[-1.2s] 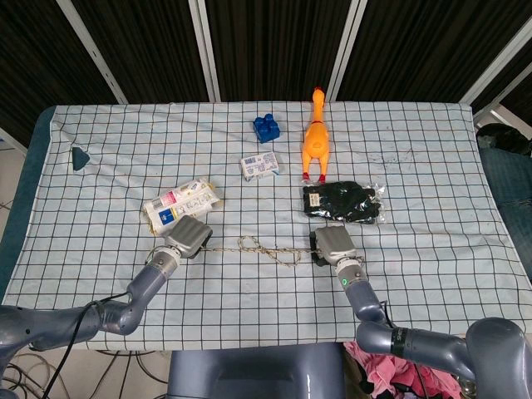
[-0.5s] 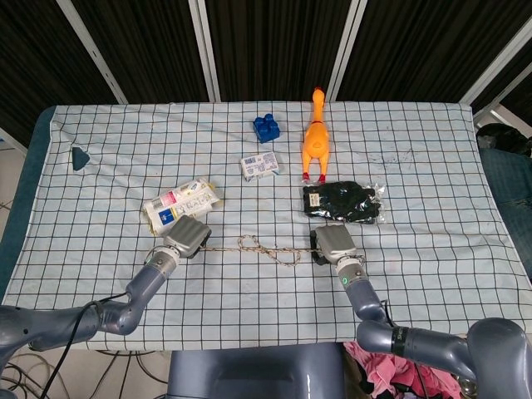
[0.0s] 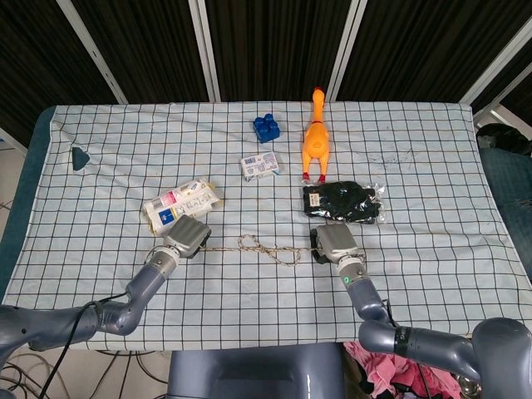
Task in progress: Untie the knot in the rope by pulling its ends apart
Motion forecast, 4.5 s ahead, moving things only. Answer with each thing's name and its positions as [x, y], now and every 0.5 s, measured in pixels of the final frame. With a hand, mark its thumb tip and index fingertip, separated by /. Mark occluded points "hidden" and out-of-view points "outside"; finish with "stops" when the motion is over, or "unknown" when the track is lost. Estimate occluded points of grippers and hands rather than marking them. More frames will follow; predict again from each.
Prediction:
beige braided rope: [265, 250] [274, 237] [277, 222] [277, 226] [277, 241] [280, 247] [281, 253] stops
left robot hand: [199, 249]/[203, 246] [193, 231]/[196, 227] [156, 213]/[159, 208] [128, 211]/[131, 206] [123, 227]/[126, 223] [130, 241]/[133, 237] [140, 250]/[144, 245] [140, 258]/[150, 222] [121, 235]/[133, 183] [47, 276]/[41, 219]
right robot hand: [315, 252]/[315, 247] [339, 237]/[339, 232] [382, 231]/[383, 225] [414, 234]/[415, 228] [425, 243]/[426, 237] [428, 250]/[429, 245] [424, 257]/[426, 250] [422, 265]/[428, 220] [430, 241]/[444, 184] [419, 278]/[426, 226]

